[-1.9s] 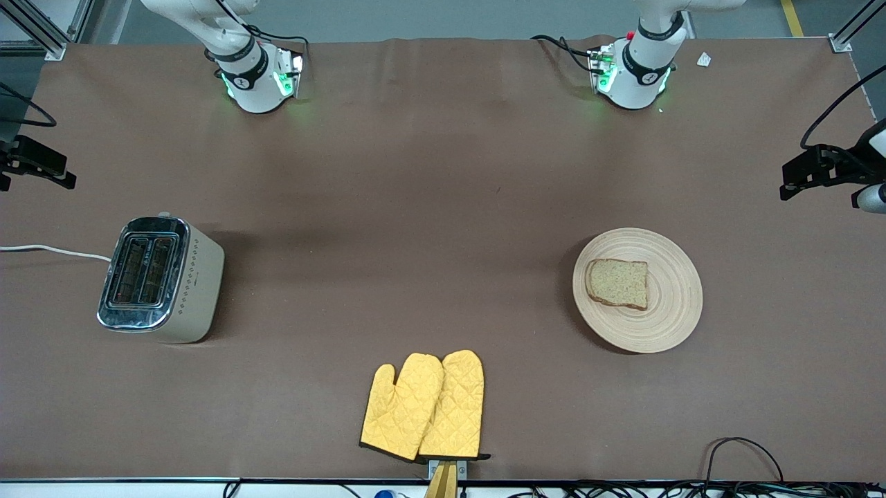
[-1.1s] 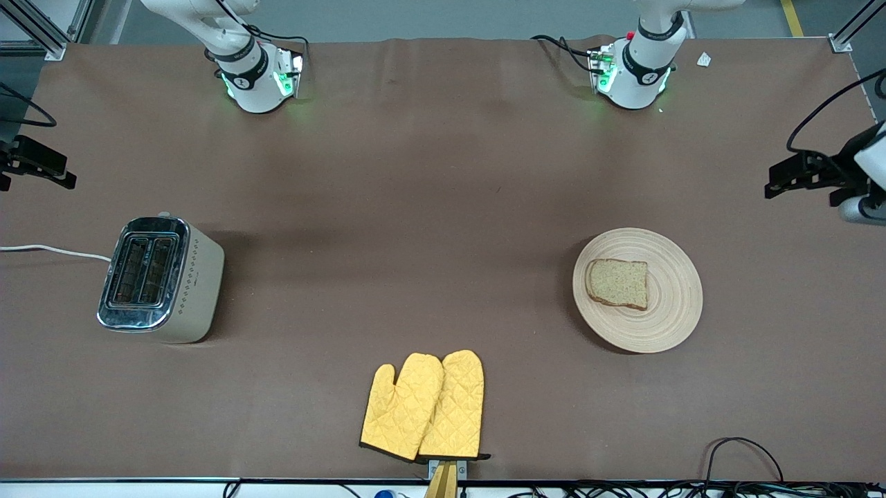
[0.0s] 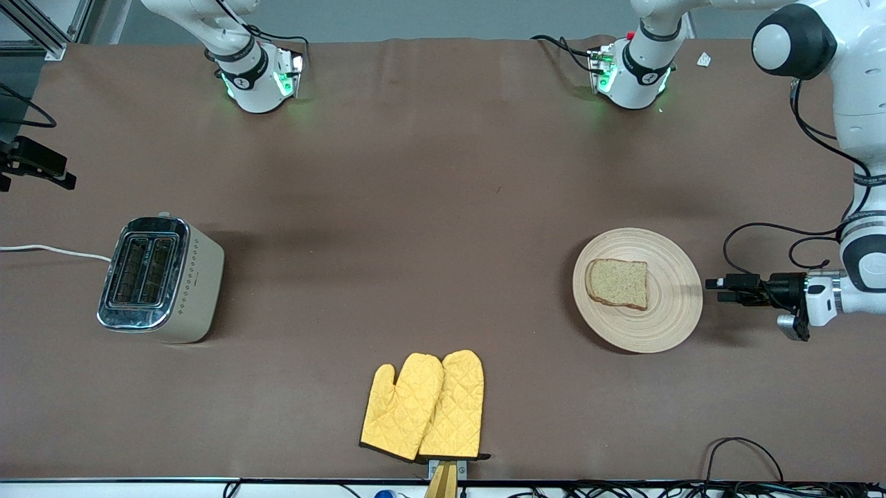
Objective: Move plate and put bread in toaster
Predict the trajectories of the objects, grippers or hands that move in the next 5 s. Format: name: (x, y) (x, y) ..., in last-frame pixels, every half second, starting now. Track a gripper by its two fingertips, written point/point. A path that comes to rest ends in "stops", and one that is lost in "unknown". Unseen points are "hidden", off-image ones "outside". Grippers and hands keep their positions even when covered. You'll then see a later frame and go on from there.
round wooden plate: (638, 290) (638, 290) (627, 286) (590, 284) (472, 291) (421, 285) (382, 278) (363, 274) stops
slice of bread: (617, 284) (617, 283) (608, 277) (573, 274) (458, 282) (409, 277) (370, 269) (352, 266) stops
robot's left gripper: (706, 285)/(717, 297) (679, 289)/(685, 300) (672, 293)/(673, 296) (646, 295)/(646, 296) (520, 303)/(521, 304) (411, 277)/(413, 278) (400, 280)/(405, 282) (472, 304)/(491, 312) (589, 300)/(615, 313) (667, 293)/(707, 310) (724, 264)/(778, 280)
robot's right gripper: (11, 186)/(72, 184) (11, 186)/(72, 184) (11, 186)/(72, 185) (11, 186)/(72, 185) (13, 187)/(74, 185) (77, 226)/(128, 221) (187, 258)/(229, 262) (266, 249)/(302, 259) (304, 251)/(336, 264) (312, 253)/(335, 262) (317, 250)/(338, 258)

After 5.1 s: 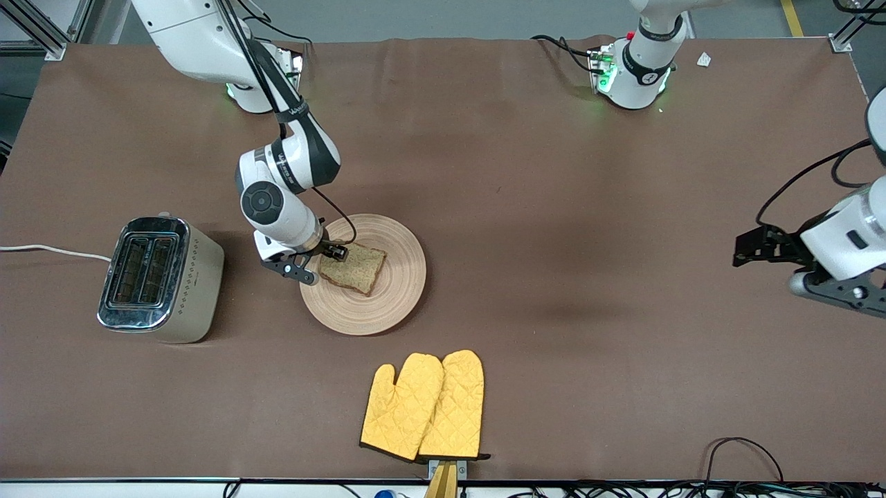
slice of bread: (352, 266) (352, 266) (353, 267) (339, 262) (269, 251) (156, 232) (95, 236) (108, 254) hidden hidden hidden
robot's left gripper: (735, 261)/(791, 277) (773, 229)/(837, 243) (736, 194)/(797, 200) (744, 194)/(805, 197) (751, 193)/(811, 194) stops
robot's right gripper: (319, 250)/(339, 258) (324, 251)/(337, 256) (329, 253)/(330, 254) (317, 242)/(318, 243) (250, 231)/(251, 231) (139, 234)/(141, 234) (74, 240)/(76, 240) (87, 256)/(89, 256) (93, 272)/(95, 272) (115, 269)/(122, 269) (104, 252)/(155, 257)

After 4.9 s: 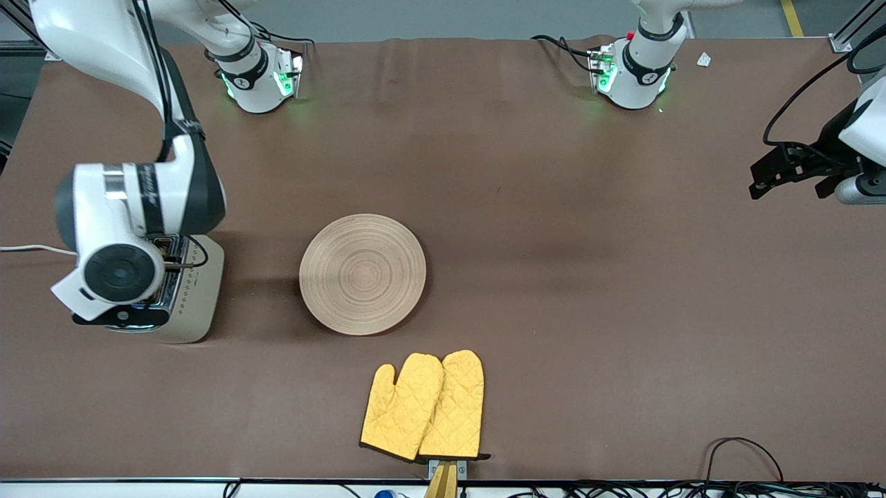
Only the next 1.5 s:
robot's right gripper: (112, 259)/(153, 262) (88, 225)/(150, 233) (43, 185)/(102, 194) (67, 171)/(121, 177)

